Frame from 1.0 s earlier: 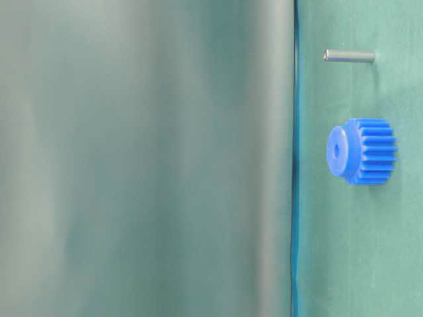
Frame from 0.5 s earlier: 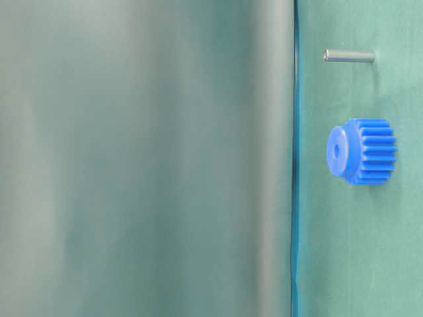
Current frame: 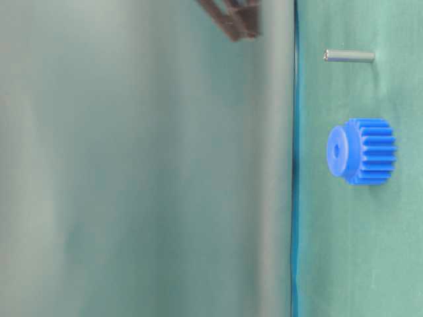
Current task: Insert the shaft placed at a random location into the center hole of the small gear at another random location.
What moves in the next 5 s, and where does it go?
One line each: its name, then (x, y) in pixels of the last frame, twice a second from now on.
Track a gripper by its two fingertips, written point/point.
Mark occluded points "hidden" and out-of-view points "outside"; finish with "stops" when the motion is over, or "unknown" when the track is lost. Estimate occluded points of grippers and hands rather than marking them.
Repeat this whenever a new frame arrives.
silver metal shaft: (350, 56) (349, 56) (348, 56) (336, 57) (290, 64) (284, 91) (283, 144) (294, 151) (313, 151) (310, 152) (307, 153)
black and white robot gripper: (254, 35)/(237, 38) (315, 51)/(298, 48) (328, 60)/(319, 58) (320, 65)/(315, 63) (271, 72)/(266, 70) (265, 99)/(261, 97) (264, 154)/(260, 151) (274, 161)/(270, 158) (295, 164)/(291, 161) (292, 165)/(288, 161) (289, 165)/(285, 162)

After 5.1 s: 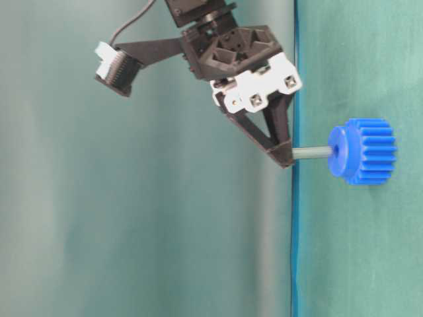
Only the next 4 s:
silver metal shaft: (307, 153) (332, 152) (353, 151) stops
black and white robot gripper: (288, 165)/(284, 162) (314, 164)/(310, 160) (333, 161)/(329, 158) (334, 161)/(330, 158) (303, 165)/(287, 153) (243, 148)/(237, 145) (231, 110)/(226, 108) (224, 60)/(217, 62) (220, 30)/(211, 35)

